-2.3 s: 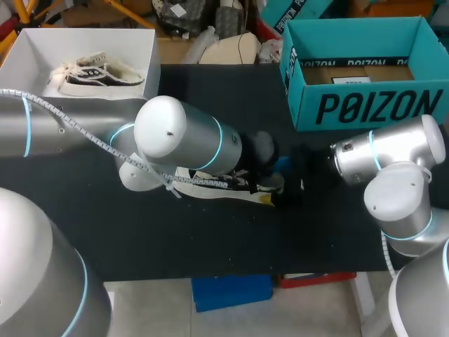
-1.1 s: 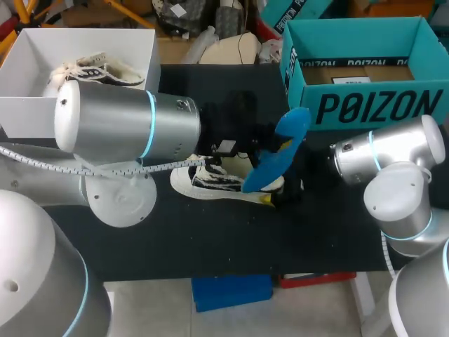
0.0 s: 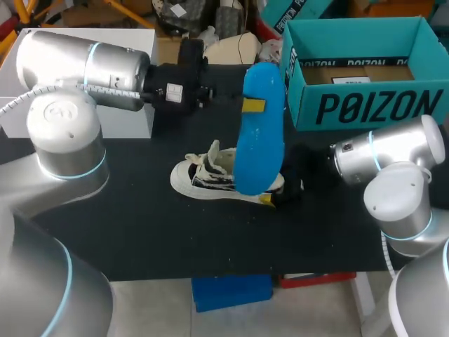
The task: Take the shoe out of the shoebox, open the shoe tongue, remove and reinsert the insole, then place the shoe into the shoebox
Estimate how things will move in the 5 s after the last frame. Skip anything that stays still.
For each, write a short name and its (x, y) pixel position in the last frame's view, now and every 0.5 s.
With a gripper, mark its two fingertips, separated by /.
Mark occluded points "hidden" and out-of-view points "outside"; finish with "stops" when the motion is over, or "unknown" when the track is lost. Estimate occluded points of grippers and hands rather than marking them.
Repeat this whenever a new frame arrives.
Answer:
blue and white insole: (260, 131) (266, 116) (261, 108) (249, 102) (246, 105) stops
robot's left gripper: (265, 103)/(265, 104) (277, 88)/(277, 89) (267, 75)/(267, 75) (249, 63)/(249, 64) (246, 66)/(247, 66) stops
robot's right gripper: (260, 200)/(262, 177) (260, 200)/(262, 177) (260, 200)/(262, 177) (260, 200)/(262, 177) (265, 206)/(267, 180) (270, 195)/(277, 170) (267, 195)/(275, 168) (264, 193)/(268, 166) (260, 199)/(264, 172) (257, 200)/(261, 173) (262, 197)/(268, 170)

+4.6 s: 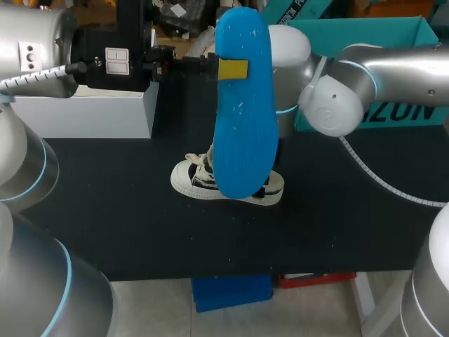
robot's right gripper: (256, 199)/(260, 171) (263, 198)/(270, 171) (265, 200)/(270, 173) (265, 203)/(269, 176) (266, 204)/(271, 178) (277, 199)/(281, 172) (272, 177)/(275, 150) (254, 171)/(256, 146) (243, 176)/(246, 152) (236, 180)/(240, 161) (239, 173)/(239, 171)

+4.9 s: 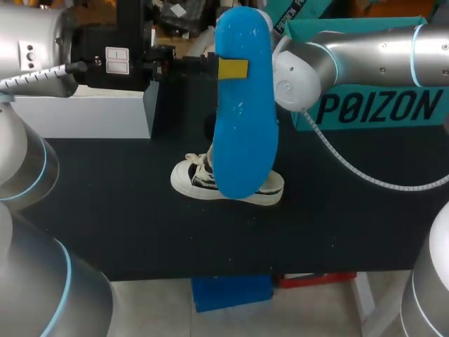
black and cream sneaker: (227, 178) (227, 180) (242, 156) (249, 141) (247, 146) (247, 155) (247, 159) (246, 163) stops
robot's right gripper: (238, 175)/(239, 170) (239, 172)/(239, 172) (258, 145)/(258, 144) (265, 138)/(266, 138) (262, 145)/(263, 145) (261, 161)/(262, 161) (259, 168)/(265, 168) (244, 144)/(277, 150) (254, 140)/(284, 149) (261, 112)/(284, 131) (264, 103)/(278, 128)

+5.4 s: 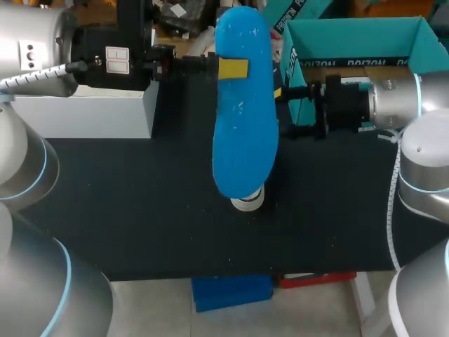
blue and white insole: (246, 105) (246, 105) (253, 110) (259, 127) (256, 139) (247, 155) (241, 164) (242, 161) (244, 157) (248, 148) (249, 138)
robot's left gripper: (246, 67)/(246, 67) (246, 67)/(247, 67) (258, 91)/(258, 94) (262, 117)/(262, 121) (261, 122)/(261, 126) (251, 155)/(251, 159) (239, 176)/(238, 180) (243, 177)/(243, 180) (248, 186)/(248, 187) (255, 173)/(255, 175) (256, 157)/(256, 159)

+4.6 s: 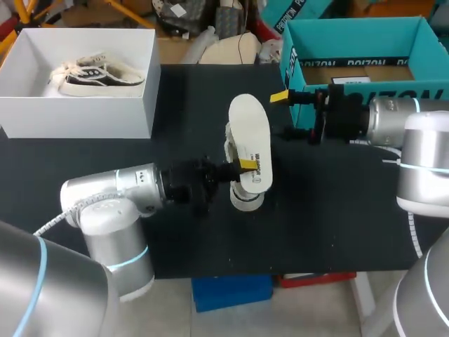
blue and white insole: (251, 143) (248, 136) (240, 135) stops
robot's left gripper: (257, 167)/(257, 169) (253, 157)/(253, 159) (244, 156)/(244, 158) (241, 157)/(241, 159) (241, 157)/(241, 159) (241, 157)/(241, 159) (241, 157)/(241, 159) (228, 147)/(226, 156) (210, 135)/(196, 154) (209, 134)/(184, 146) (223, 130)/(194, 143)
robot's right gripper: (270, 100)/(268, 127) (269, 101)/(268, 127) (270, 101)/(268, 127) (266, 106)/(266, 131) (252, 114)/(253, 136) (240, 124)/(240, 135) (239, 129)/(239, 131) stops

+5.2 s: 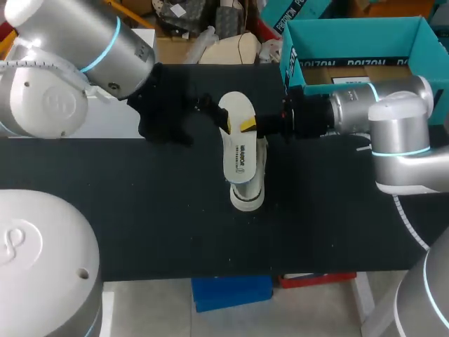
robot's left gripper: (229, 132)/(195, 143) (238, 145)/(198, 151) (250, 145)/(210, 148) (259, 137)/(219, 139) (256, 109)/(217, 112) (252, 88)/(215, 91) (256, 84)/(219, 87) (253, 113)/(214, 115) (258, 134)/(218, 140) (236, 134)/(202, 147) (227, 133)/(203, 151)

